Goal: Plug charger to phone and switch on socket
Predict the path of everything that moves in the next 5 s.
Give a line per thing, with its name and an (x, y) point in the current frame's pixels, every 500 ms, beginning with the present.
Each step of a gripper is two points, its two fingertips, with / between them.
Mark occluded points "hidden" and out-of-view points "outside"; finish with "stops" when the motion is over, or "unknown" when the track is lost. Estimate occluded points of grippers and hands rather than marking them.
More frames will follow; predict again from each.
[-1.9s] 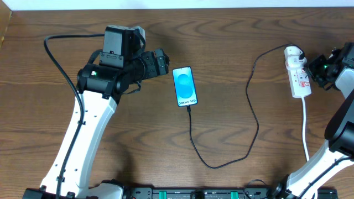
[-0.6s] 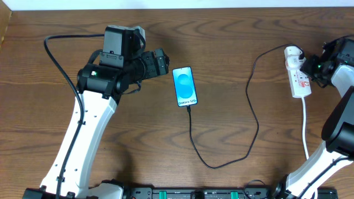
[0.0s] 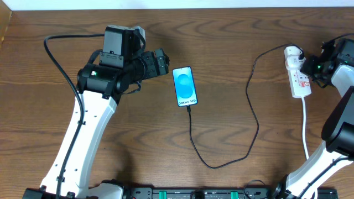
robot's right gripper: (304, 65)/(304, 65) (304, 65)/(304, 65) (304, 65)/(304, 65) (304, 65)/(304, 65) (304, 64)/(304, 64) (305, 66)/(305, 66) (296, 68)/(296, 68) (300, 66)/(300, 66) (316, 58)/(316, 58) (312, 62)/(312, 62) (309, 63)/(309, 63)

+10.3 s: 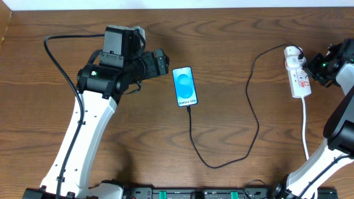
robot's right gripper: (303, 66)/(303, 66) (279, 71)/(279, 71) (296, 68)/(296, 68) (344, 50)/(344, 50) (269, 58)/(276, 56) (230, 94)/(236, 77) (231, 111)/(232, 87) (235, 140)/(239, 112) (243, 117)/(263, 95) (260, 111)/(289, 94) (272, 112)/(306, 98)

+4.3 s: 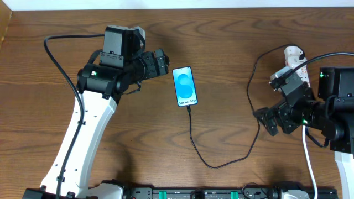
robot's left gripper: (144, 65)/(169, 60) (144, 65)/(169, 60) (144, 65)/(169, 60) (144, 65)/(169, 60) (144, 65)/(169, 60) (144, 65)/(169, 60) (141, 67)/(167, 62) (130, 49)/(159, 54) (116, 79)/(144, 83) (109, 106)/(137, 110) (107, 111)/(135, 114)
robot's right gripper: (254, 113)/(281, 94) (270, 121)/(301, 105) (270, 106)/(305, 97) (261, 114)/(294, 107) stops

